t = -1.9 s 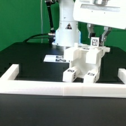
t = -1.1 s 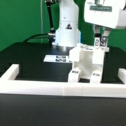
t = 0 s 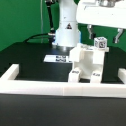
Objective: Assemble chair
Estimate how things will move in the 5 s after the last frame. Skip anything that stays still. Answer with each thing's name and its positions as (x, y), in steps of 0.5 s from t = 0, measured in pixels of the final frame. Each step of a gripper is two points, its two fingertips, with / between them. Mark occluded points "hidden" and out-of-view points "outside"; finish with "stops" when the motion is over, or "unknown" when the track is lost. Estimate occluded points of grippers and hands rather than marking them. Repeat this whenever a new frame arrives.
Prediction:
white chair assembly: (88, 62) (88, 62) (88, 62) (88, 62) (88, 62) (88, 62) (89, 62) (90, 62) (91, 62) (92, 63) (94, 63)
white cube nut with tags: (101, 43) (101, 43) (101, 43) (102, 43) (102, 43) (102, 43) (101, 43) (102, 43) (103, 43) (104, 43) (105, 44)
gripper: (95, 39)/(113, 42) (93, 39)/(114, 41) (92, 40)/(112, 41) (97, 40)/(107, 40) (98, 40)/(106, 40) (98, 40)/(107, 41) (98, 40)/(107, 41) (100, 40)/(107, 41) (102, 40)/(107, 41) (104, 40)/(107, 41) (106, 40)/(108, 42)

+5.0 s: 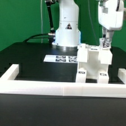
white chair assembly: (94, 63) (94, 63) (94, 63) (94, 63) (94, 63) (94, 63) (94, 63) (94, 63) (95, 63) (96, 63) (97, 63)
white cube nut with tags: (105, 44) (105, 44) (105, 44) (105, 44) (106, 43) (107, 43) (107, 43) (107, 43) (107, 43) (108, 43) (109, 43)
gripper: (106, 40)/(108, 42) (104, 39)/(111, 43) (101, 40)/(117, 42) (99, 40)/(119, 42) (98, 41)/(119, 41) (102, 41)/(114, 41) (103, 41)/(112, 41) (103, 41)/(112, 41) (104, 41)/(112, 42) (105, 40)/(112, 42) (107, 41)/(111, 42)

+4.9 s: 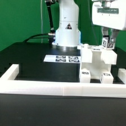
white chair assembly: (97, 63) (98, 63) (100, 63) (101, 63) stops
white cube nut with tags: (108, 43) (110, 43) (111, 44) (112, 44) stops
gripper: (106, 40)/(111, 42) (109, 41)/(111, 42) (111, 41)/(111, 42) (112, 40)/(112, 43) (110, 40)/(120, 43) (108, 40)/(123, 43) (106, 40)/(125, 42) (103, 41)/(124, 41) (109, 41)/(118, 41) stops

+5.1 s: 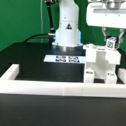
gripper: (110, 41)/(118, 42) (111, 41)/(117, 42) (112, 41)/(117, 42) (108, 40)/(123, 43) (106, 41)/(125, 43) (105, 41)/(125, 42) (103, 41)/(124, 41) (109, 42)/(118, 42) (109, 42)/(118, 42) (109, 42)/(118, 43) (109, 42)/(116, 43)

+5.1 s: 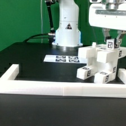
white chair assembly: (102, 61) (102, 61) (103, 61) (103, 62) (103, 62) (103, 62) (103, 62) (103, 62) (103, 62) (104, 61) (106, 61)
white cube nut with tags: (113, 44) (113, 44) (114, 45) (114, 45) (114, 45) (114, 45) (115, 45) (115, 45) stops
gripper: (109, 42)/(116, 43) (111, 42)/(115, 43) (112, 42)/(114, 44) (111, 41)/(120, 44) (108, 41)/(123, 44) (106, 42)/outside (106, 42)/outside (111, 42)/(121, 42) (112, 42)/(121, 42) (112, 42)/(121, 42) (113, 42)/(121, 42)

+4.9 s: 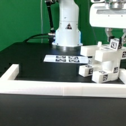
white cube nut with tags: (116, 44) (116, 45) (116, 45) (116, 45) (116, 45) (116, 45) (116, 45) (116, 45) (117, 45) (118, 45) (119, 45)
gripper: (113, 42)/(121, 42) (110, 41)/(124, 43) (109, 43)/outside (109, 43)/outside (109, 44)/(125, 43) (113, 44)/(120, 44) (112, 44)/(121, 44) (112, 44)/(122, 44) (113, 44)/(122, 44) (114, 44)/(121, 45) (116, 44)/(121, 45)

